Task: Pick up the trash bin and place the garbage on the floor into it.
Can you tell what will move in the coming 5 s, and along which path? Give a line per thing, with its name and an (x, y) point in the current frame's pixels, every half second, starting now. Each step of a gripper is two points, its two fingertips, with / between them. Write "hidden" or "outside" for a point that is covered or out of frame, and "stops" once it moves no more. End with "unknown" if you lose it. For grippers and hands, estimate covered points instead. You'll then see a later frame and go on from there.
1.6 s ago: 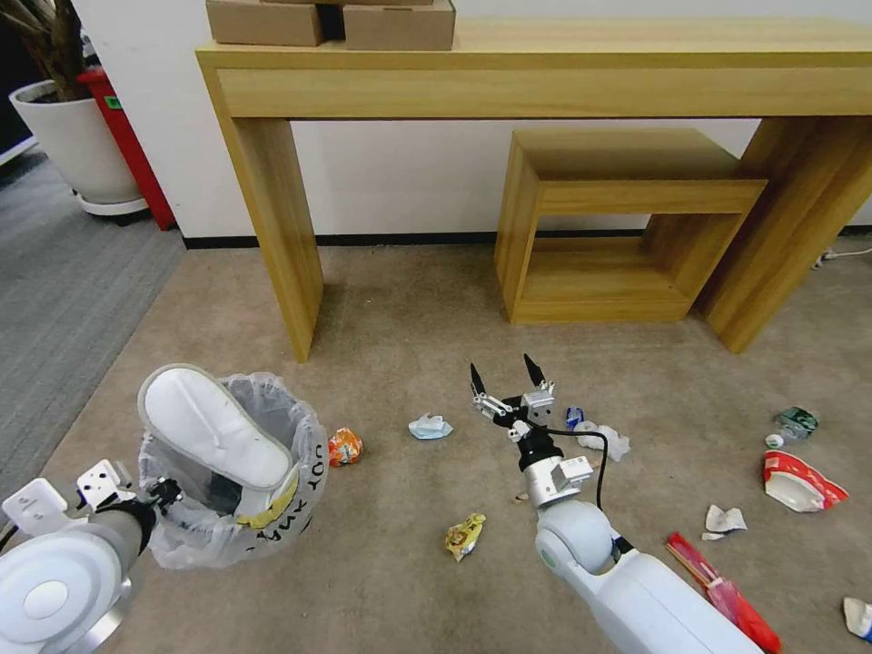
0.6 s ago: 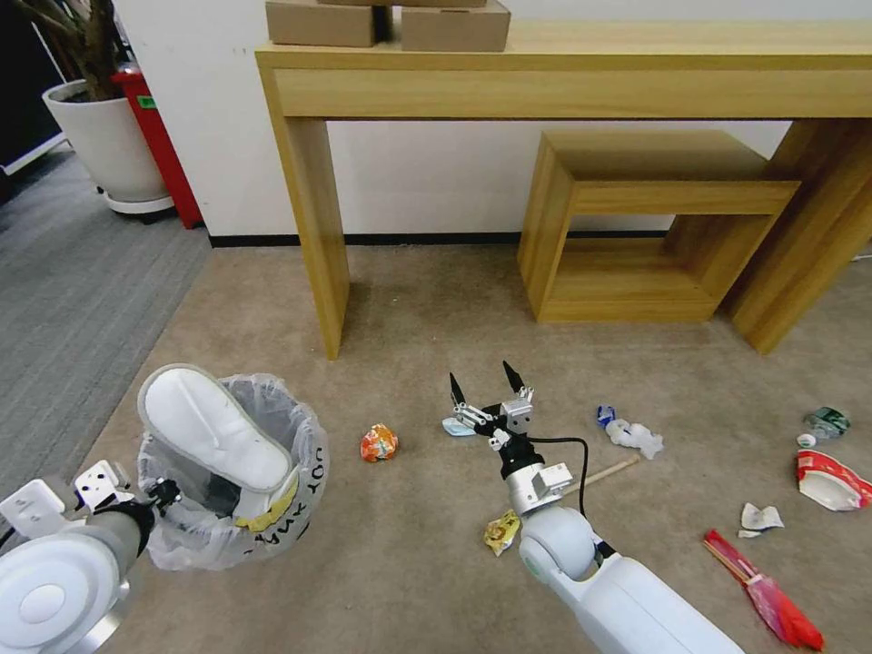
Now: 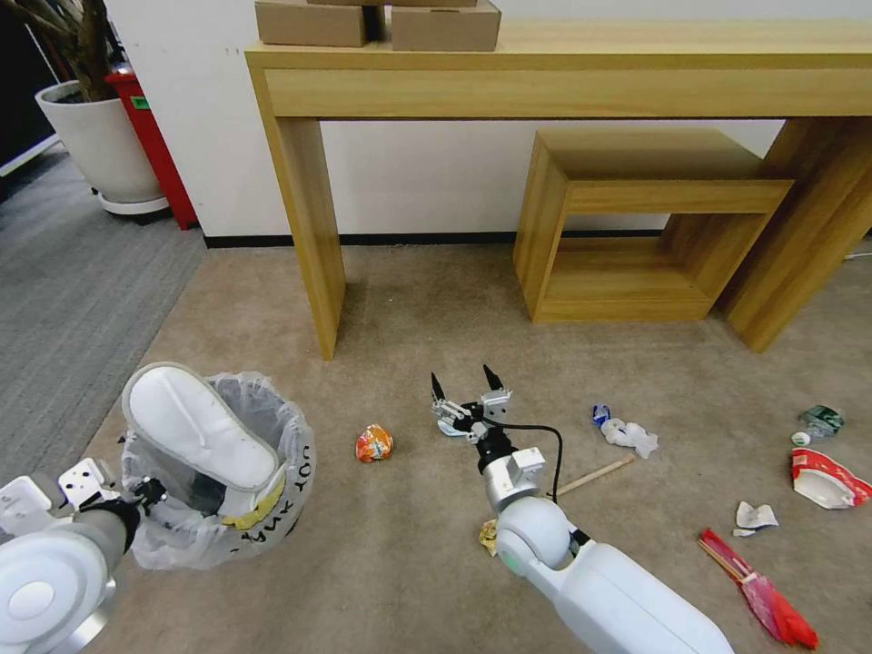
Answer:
trash bin with plastic liner: (218, 471) (212, 474) (205, 477) (199, 480) (201, 487) (203, 490) (203, 486) (204, 491) (204, 497) (204, 503) (207, 505)
crumpled orange wrapper: (373, 443) (373, 443) (373, 443) (373, 443) (374, 446) (373, 463) (372, 480) stops
crumpled yellow wrapper: (499, 533) hidden hidden hidden hidden hidden (504, 585) (504, 583) hidden hidden hidden
robot's left gripper: (155, 484)/(156, 484) (134, 483)/(134, 482) (128, 486)/(129, 486) (138, 491)/(139, 491) (143, 500)/(143, 500) (143, 503)/(144, 503) (142, 498)/(143, 498) (143, 502)/(143, 502) (144, 509)/(144, 509) (143, 514)/(143, 514) (143, 517)/(143, 517)
robot's right gripper: (483, 370)/(432, 378) (419, 376)/(370, 386) (413, 381)/(366, 386) (437, 359)/(388, 365) (433, 345)/(382, 351) (424, 340)/(372, 349) (433, 365)/(383, 375) (438, 441)/(394, 454) (422, 457)/(380, 472) (398, 460)/(356, 475) (398, 462)/(356, 476)

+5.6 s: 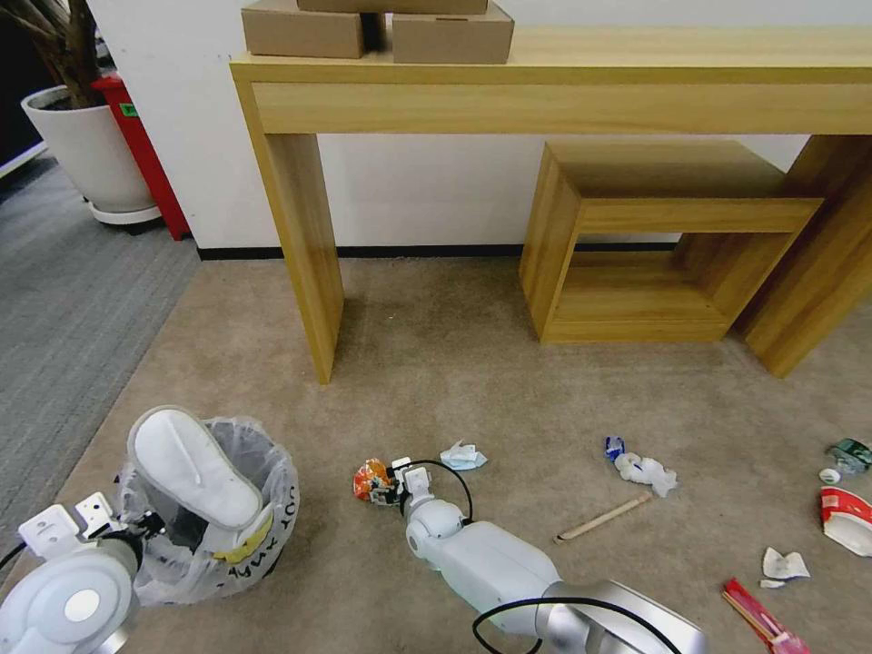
trash bin with plastic liner: (208, 511) (213, 515) (215, 517) (217, 518) (220, 522) (221, 524) (220, 521) (219, 516) (219, 512) stops
crumpled orange wrapper: (372, 480) (372, 480) (371, 480) (368, 482) (364, 485) (364, 483) (357, 473) (352, 422) (341, 334) (245, 331) (153, 426)
robot's left gripper: (148, 522)/(148, 521) (153, 528)/(153, 527) (156, 528)/(156, 528) (155, 530)/(156, 529) (158, 533)/(159, 532) (161, 534)/(162, 534) (157, 532)/(157, 532) (159, 527)/(159, 527) (158, 523)/(158, 523) stops
robot's right gripper: (415, 470)/(375, 484) (412, 470)/(372, 484) (416, 467)/(377, 482) (408, 473)/(370, 489) (393, 478)/(358, 493) (380, 486)/(362, 493) (371, 475)/(367, 476) (341, 439)/(336, 440) (354, 332)/(349, 334) (255, 325)/(249, 328) (163, 440)/(155, 446)

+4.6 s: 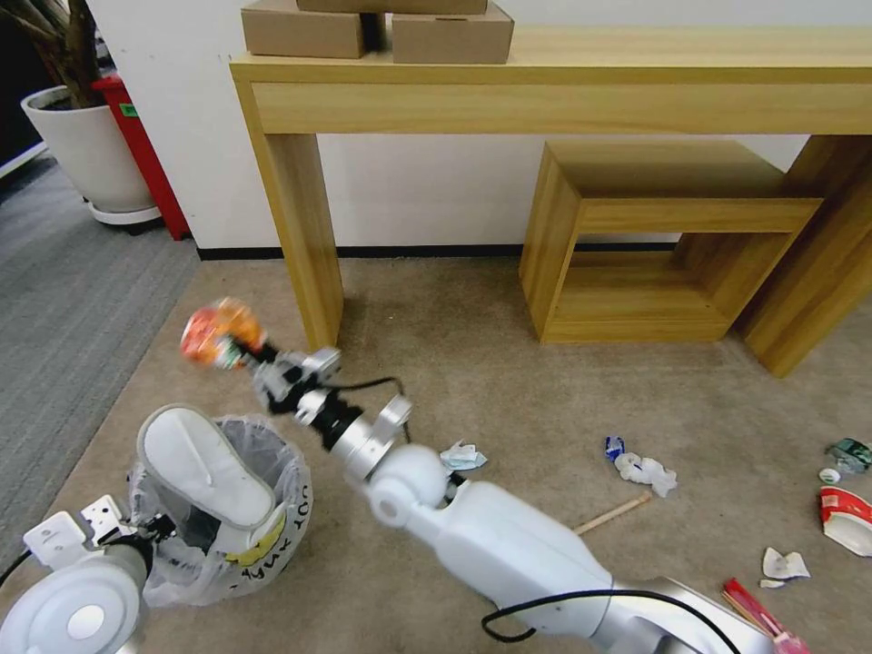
trash bin with plastic liner: (219, 511) (215, 508) (214, 508) (216, 508) (221, 508) (229, 515) (232, 528) (235, 541) (231, 546) (230, 553) (227, 556)
crumpled orange wrapper: (222, 335) (136, 448) (193, 468) (224, 525) (202, 527) (209, 532) (211, 544) (213, 556) (208, 562) (208, 571) (207, 576)
robot's left gripper: (160, 522)/(160, 522) (155, 520)/(156, 519) (154, 521)/(155, 520) (155, 519)/(155, 518) (159, 518)/(159, 518) (173, 525)/(173, 525) (175, 548)/(175, 548) (174, 551)/(174, 551) (169, 559)/(169, 558) (169, 568)/(170, 567) (167, 574)/(167, 574)
robot's right gripper: (241, 339)/(235, 342) (157, 447)/(150, 452) (196, 442)/(186, 450) (218, 421)/(175, 453) (370, 337)/(316, 348) (529, 344)/(476, 347) (621, 412)/(562, 408) (609, 457)/(553, 465) (620, 547)/(561, 538) (586, 578)/(532, 558) (572, 578)/(520, 561)

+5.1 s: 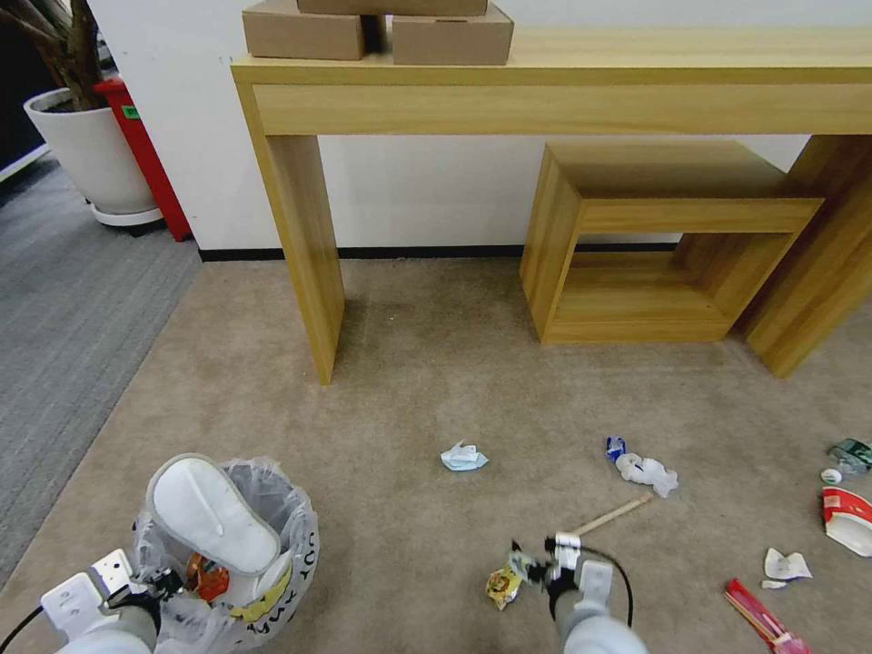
trash bin with plastic liner: (226, 556) (234, 550) (245, 538) stops
crumpled orange wrapper: (207, 576) (219, 568) (234, 556) (236, 556) (234, 559) (236, 557) (237, 557) stops
robot's left gripper: (165, 575)/(165, 575) (178, 572)/(178, 571) (194, 569)/(194, 568) (192, 572)/(192, 572) (188, 577)/(189, 577) (190, 575)/(190, 575) (191, 578)/(191, 578) (193, 579)/(193, 579) stops
robot's right gripper: (568, 561)/(516, 548) (553, 465)/(520, 506) (566, 496)/(568, 560) (532, 539)/(535, 602) (519, 530)/(513, 588) (516, 534)/(508, 591) (523, 548)/(513, 605) (528, 552)/(514, 607) (532, 555)/(515, 607) (532, 556)/(513, 606) (526, 557)/(506, 606)

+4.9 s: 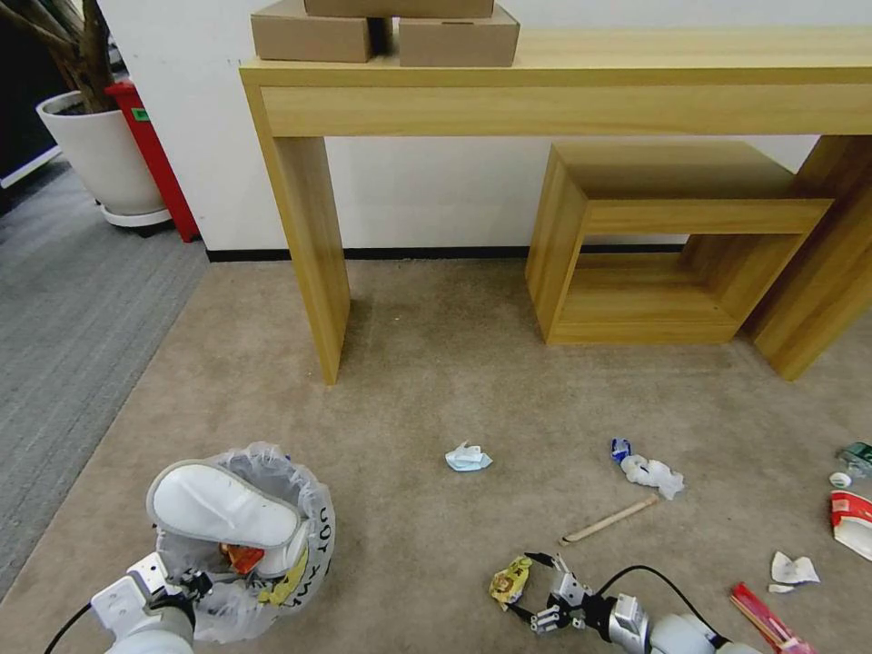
crumpled yellow wrapper: (510, 582) (511, 586) (502, 587) (499, 573) (496, 547) (485, 441) (442, 322) (349, 336) (252, 433) (227, 498) (251, 544)
robot's left gripper: (197, 583)/(197, 583) (199, 584)/(199, 584) (198, 583)/(199, 583) (199, 580)/(199, 580) (200, 575)/(200, 575) (198, 573)/(198, 573) (196, 569)/(197, 569) (199, 562)/(200, 562) (195, 560)/(195, 560) (189, 563)/(189, 563) (184, 566)/(185, 565)
robot's right gripper: (527, 556)/(508, 606) (520, 566)/(502, 612) (511, 580)/(502, 601) (510, 577)/(510, 577) (507, 560)/(507, 561) (493, 434)/(493, 434) (449, 328)/(448, 328) (362, 332)/(362, 332) (251, 462)/(250, 462) (243, 517)/(243, 517) (268, 510)/(254, 539)

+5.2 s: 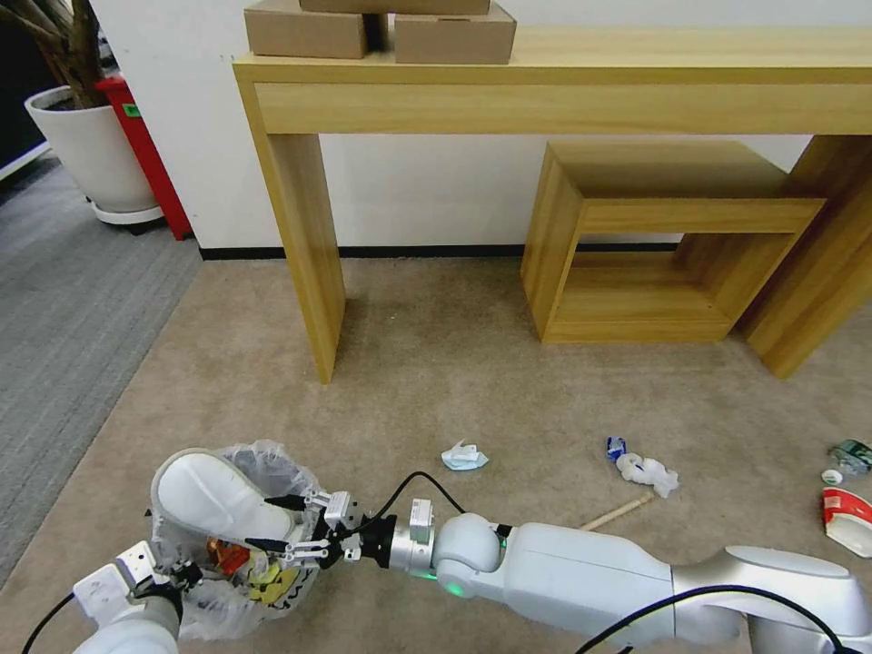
crumpled yellow wrapper: (262, 568) (264, 567) (266, 567) (268, 569) (270, 573) (273, 578) (274, 573) (275, 568) stops
robot's left gripper: (183, 565)/(183, 565) (184, 556)/(184, 556) (192, 553)/(192, 553) (190, 555)/(190, 555) (192, 558)/(193, 558) (194, 567)/(195, 566) (193, 563)/(193, 563) (201, 556)/(201, 556) (199, 569)/(200, 569) (200, 567)/(200, 567) (204, 560)/(204, 560)
robot's right gripper: (271, 502)/(252, 544) (392, 361)/(352, 395) (501, 338)/(454, 357) (547, 360)/(495, 369) (536, 373)/(483, 386) (530, 371)/(478, 386) (520, 369)/(471, 384) (525, 420)/(487, 446) (547, 440)/(512, 476) (522, 449)/(493, 491) (494, 459)/(467, 504)

